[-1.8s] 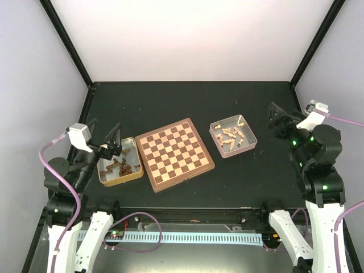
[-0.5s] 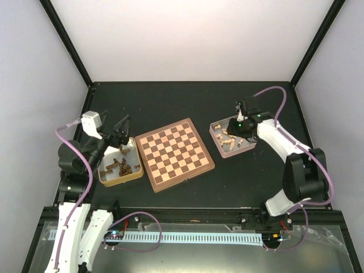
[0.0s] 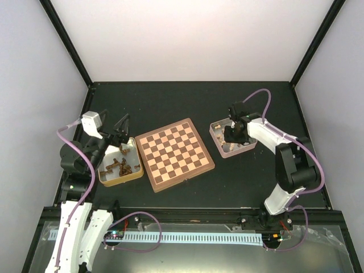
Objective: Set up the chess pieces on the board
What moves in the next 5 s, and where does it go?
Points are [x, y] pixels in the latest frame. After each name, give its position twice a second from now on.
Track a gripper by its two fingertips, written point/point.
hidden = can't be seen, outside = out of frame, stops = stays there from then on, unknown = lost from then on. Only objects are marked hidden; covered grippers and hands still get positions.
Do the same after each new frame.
left gripper: [106, 110]/[129, 114] [105, 111]/[128, 114] [104, 111]/[127, 114] [104, 111]/[126, 114] [101, 113]/[123, 116] stops
right gripper: [227, 140]/[233, 142] [227, 139]/[231, 142] [226, 138]/[230, 143] [226, 137]/[228, 143] [199, 151]/[203, 156] [180, 166]/[185, 169] stops

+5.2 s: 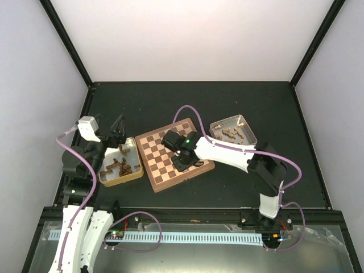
small light chess piece: [226, 130] hidden hidden hidden hidden hidden hidden hidden hidden hidden [204, 158]
right gripper: [178, 165]/[185, 169] [208, 134]/[210, 141] [223, 130]/[228, 135] [221, 132]/[227, 134] [221, 132]/[226, 134] [219, 131]/[222, 135] [208, 144]/[211, 148] [201, 156]/[205, 159] [201, 157]/[205, 160] [200, 156]/[205, 159] [212, 135]/[214, 141]

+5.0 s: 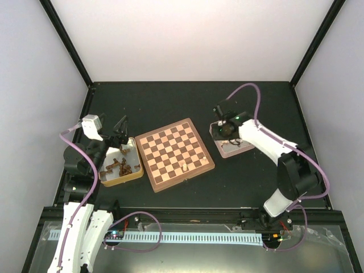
right gripper: [213, 133]/[215, 139] [222, 125]/[227, 128] [224, 124]/[229, 127] [226, 123]/[230, 126] [220, 125]/[224, 129] [203, 145]/[206, 149] [198, 153]/[201, 156] [197, 155]/[202, 157] [196, 153]/[202, 156] [205, 142]/[210, 147] [224, 127]/[229, 131]

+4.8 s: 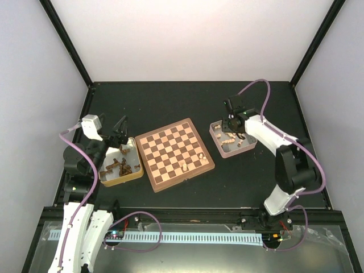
small light chess piece: [235, 133] [235, 133] [235, 133] [234, 133] hidden hidden hidden hidden hidden [195, 158] [195, 158]
right gripper: [223, 127]/[227, 132] [225, 127]/[231, 130] [226, 128]/[232, 131] [220, 132]/[224, 135] [200, 143]/[204, 146] [189, 155]/[193, 158] [189, 159]/[194, 159] [192, 156]/[197, 157] [209, 139]/[214, 143] [224, 126]/[229, 131] [224, 131]/[230, 133]

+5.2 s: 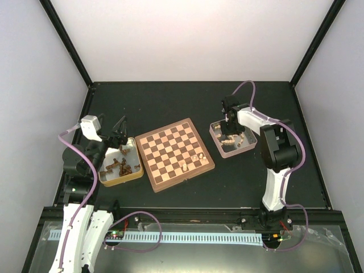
slender light chess piece: [230, 135] hidden hidden hidden [226, 120] [225, 117] stops
left gripper: [102, 114]/[125, 116] [103, 114]/[125, 116] [103, 114]/[126, 116] [129, 112]/[143, 116] [170, 110]/[170, 116] [202, 104]/[198, 120] [223, 107]/[221, 123] [226, 105]/[224, 120] [228, 108]/[225, 120] [229, 109]/[225, 119] [229, 110]/[226, 117]
right gripper: [224, 133]/[231, 134] [224, 131]/[229, 133] [224, 126]/[227, 129] [225, 120]/[226, 125] [227, 115]/[227, 120] [228, 110]/[227, 116] [228, 109]/[228, 115] [228, 109]/[228, 114] [229, 110]/[229, 115] stops

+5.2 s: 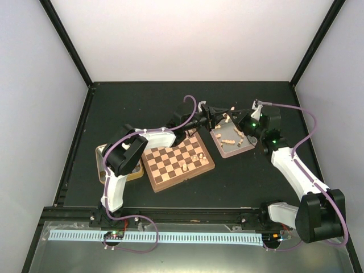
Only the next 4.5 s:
slender light chess piece: [226, 117] [205, 114] hidden hidden hidden hidden hidden hidden hidden hidden
left gripper: [229, 110]/[226, 116] [206, 108]/[204, 114] [180, 131]/[179, 136] [168, 152]/[166, 158] [167, 158]/[164, 163] [168, 157]/[166, 164] [169, 154]/[167, 161] [166, 152]/[165, 160] [166, 151]/[164, 159] [162, 157]/[160, 165]
right gripper: [231, 111]/[230, 117] [235, 115]/[235, 122] [235, 121]/[236, 129] [233, 124]/[235, 133] stops

